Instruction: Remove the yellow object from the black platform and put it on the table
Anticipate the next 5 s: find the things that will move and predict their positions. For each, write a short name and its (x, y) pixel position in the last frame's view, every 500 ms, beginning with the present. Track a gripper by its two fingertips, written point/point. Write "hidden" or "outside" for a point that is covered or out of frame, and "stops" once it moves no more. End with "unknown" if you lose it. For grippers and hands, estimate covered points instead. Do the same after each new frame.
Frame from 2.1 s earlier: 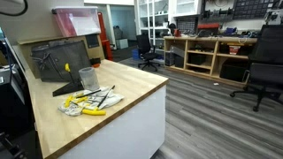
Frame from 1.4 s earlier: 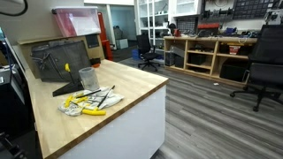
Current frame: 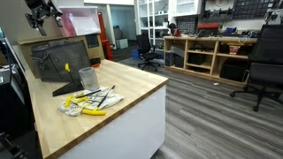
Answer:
gripper: (60, 28)/(45, 36) (75, 31)/(61, 38) (76, 38)/(62, 43) (76, 45)/(61, 50) (76, 45)/(61, 50) (75, 56)/(60, 59) (66, 65)/(51, 66) (66, 65)/(51, 66) (66, 65)/(51, 66) (69, 64)/(54, 67) (72, 65)/(57, 68)

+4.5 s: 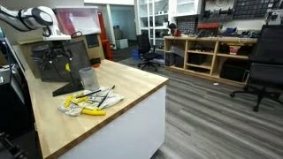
yellow T-handle hex key: (69, 72) (69, 72) (69, 72) (69, 71) (67, 68) (66, 68) (66, 70) (66, 71) (72, 76) (80, 82) (89, 89)
gripper: (70, 64)/(55, 67) (72, 66)/(58, 69) (72, 70)/(64, 72) (70, 70)/(67, 70) (68, 66)/(65, 67) (67, 61)/(64, 62) (61, 65)/(57, 65) (66, 70)/(63, 71) (69, 75)/(66, 77) (78, 75)/(75, 77) (87, 88)/(85, 91)

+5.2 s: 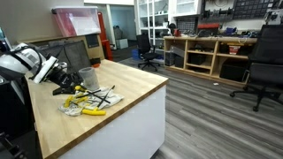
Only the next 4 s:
yellow T-handle hex key: (88, 92) (82, 90) (80, 93) (79, 96) stops
gripper: (86, 90)/(84, 93) (79, 85)/(77, 88) (76, 83)/(66, 92) (63, 80)/(46, 86) (50, 70)/(30, 74) (44, 63)/(26, 66) (39, 60)/(24, 60) (22, 61)/(13, 60) (0, 64)/outside

